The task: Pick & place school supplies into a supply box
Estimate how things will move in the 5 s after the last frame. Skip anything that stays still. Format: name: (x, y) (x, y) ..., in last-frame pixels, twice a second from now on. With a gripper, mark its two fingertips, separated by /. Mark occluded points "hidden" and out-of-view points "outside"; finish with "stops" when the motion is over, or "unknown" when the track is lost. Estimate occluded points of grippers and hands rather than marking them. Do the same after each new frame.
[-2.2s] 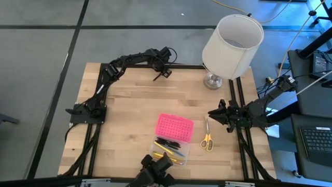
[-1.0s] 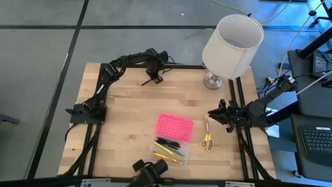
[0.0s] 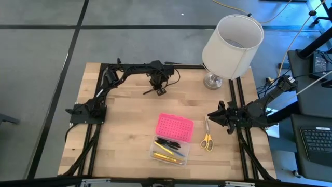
black pen: (153, 90) (158, 93) (162, 96) (163, 97) (162, 97) (160, 100) (165, 130) (168, 143) stops
robot's left gripper: (156, 91)/(156, 92) (165, 96)/(165, 97) (167, 97)/(168, 99) (166, 96)/(166, 99) (166, 98)/(166, 98) (165, 100)/(165, 100) (171, 130)/(171, 130) (173, 145)/(173, 146) (169, 147)/(169, 147) (169, 146)/(169, 147) (170, 142)/(168, 146)

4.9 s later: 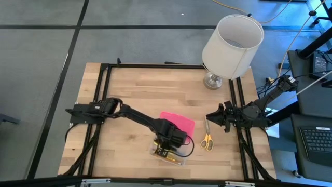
robot's left gripper: (170, 144)/(169, 147) (172, 131)/(170, 135) (168, 116)/(167, 119) (152, 113)/(151, 116) (146, 113)/(145, 116) stops
robot's right gripper: (207, 118)/(206, 116) (208, 125)/(207, 123) (207, 124)/(207, 123) (203, 136)/(206, 136) (205, 149)/(208, 149) (207, 148)/(213, 148) (205, 144)/(211, 145) (205, 146)/(211, 146) (204, 144)/(210, 144) (206, 145)/(209, 145) (209, 145)/(212, 145)

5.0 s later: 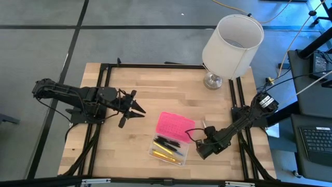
yellow-handled scissors: (209, 138) (193, 133) (172, 137) (171, 144) (172, 149) (172, 150) (173, 151) (173, 152) stops
robot's left gripper: (146, 113)/(145, 116) (146, 113)/(145, 116) (135, 111)/(134, 114) (132, 110)/(131, 113) (132, 109)/(131, 112) (132, 110)/(131, 112) (134, 110)/(133, 113) (136, 111)/(135, 114) (146, 110)/(145, 112) (148, 109)/(148, 110) (159, 102)/(159, 102)
robot's right gripper: (209, 145)/(212, 145) (196, 144)/(199, 143) (174, 144)/(176, 142) (178, 156)/(179, 153) (178, 155)/(179, 152) (179, 154)/(180, 152) (179, 154)/(180, 151) (179, 155)/(181, 151) (168, 166)/(171, 162) (182, 174)/(182, 174) (186, 182)/(186, 181)

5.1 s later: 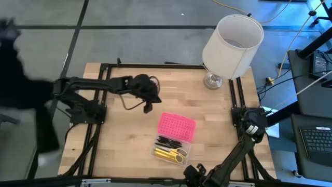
black pen: (167, 146) (167, 146) (167, 146) (167, 146) (167, 146) (169, 149) (171, 149) (172, 150) (170, 151) stops
supply box with pink lid: (174, 139) (174, 139) (174, 139) (174, 139) (174, 139) (176, 141) (177, 140) (177, 141) (175, 145) (175, 150) (175, 152)
robot's left gripper: (161, 102)/(161, 102) (165, 104)/(165, 104) (166, 100)/(166, 100) (167, 107)/(167, 107) (166, 113)/(166, 113) (166, 117)/(166, 117) (166, 118)/(166, 118) (168, 117)/(168, 117) (166, 131)/(166, 131) (170, 138)/(170, 138) (168, 147)/(168, 147)
robot's right gripper: (184, 181)/(184, 181) (176, 170)/(176, 170) (178, 169)/(178, 169) (178, 169)/(178, 169) (178, 169)/(178, 168) (179, 168)/(179, 168) (180, 165)/(180, 165) stops

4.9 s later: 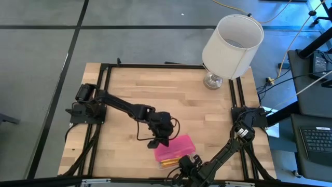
robot's left gripper: (168, 146)/(168, 146) (169, 147)/(169, 147) (172, 150)/(172, 150) (170, 154)/(170, 154) (168, 157)/(168, 157) (170, 154)/(170, 154) (176, 144)/(176, 144) (172, 151)/(172, 151) (169, 157)/(170, 157) (165, 156)/(165, 156) (163, 150)/(163, 150)
robot's right gripper: (181, 166)/(181, 166) (184, 170)/(184, 170) (187, 169)/(187, 169) (181, 160)/(181, 160) (185, 156)/(185, 156) (185, 156)/(185, 156) (185, 150)/(185, 150) (187, 149)/(187, 149) (185, 153)/(185, 153) (183, 156)/(183, 156) (182, 156)/(182, 156)

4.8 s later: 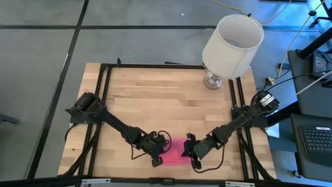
supply box with pink lid: (174, 151) (171, 146) stops
robot's left gripper: (163, 151)/(163, 151) (166, 145)/(166, 145) (164, 132)/(164, 132) (144, 120)/(144, 120) (128, 107)/(128, 108) (130, 106)/(130, 106) (131, 102)/(131, 103) (132, 99)/(132, 99) stops
robot's right gripper: (182, 157)/(182, 156) (183, 155)/(183, 155) (206, 149)/(205, 148) (212, 135)/(211, 134) (213, 128)/(212, 127) (216, 125)/(215, 124) (215, 120)/(215, 119) (213, 118)/(213, 117) stops

